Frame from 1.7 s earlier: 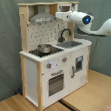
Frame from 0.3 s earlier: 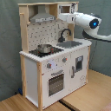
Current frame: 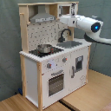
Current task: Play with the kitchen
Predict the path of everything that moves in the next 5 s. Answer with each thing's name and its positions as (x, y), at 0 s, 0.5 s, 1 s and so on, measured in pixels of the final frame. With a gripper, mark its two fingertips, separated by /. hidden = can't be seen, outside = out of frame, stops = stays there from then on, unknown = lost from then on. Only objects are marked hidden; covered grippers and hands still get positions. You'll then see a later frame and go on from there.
gripper: (62, 17)/(69, 16) (64, 21)/(72, 21) (66, 25)/(74, 25) (66, 31)/(75, 30) (65, 38)/(74, 36) (64, 44)/(72, 43) (64, 51)/(72, 50) (66, 58)/(74, 57) (67, 63)/(74, 63) (68, 66)/(74, 67) (67, 64)/(73, 66)

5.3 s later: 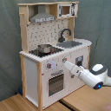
gripper: (65, 61)/(71, 64) (64, 60)/(70, 62) (65, 60)/(70, 63) (65, 62)/(70, 64) (63, 62)/(69, 64) (63, 61)/(69, 63) (63, 61)/(68, 63) (62, 59)/(67, 61) (64, 60)/(64, 60) stops

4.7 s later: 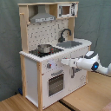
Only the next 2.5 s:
gripper: (64, 60)/(64, 60) (64, 60)/(64, 60) (64, 60)/(64, 60) (64, 60)/(64, 60) (61, 62)/(67, 58) (62, 61)/(69, 58)

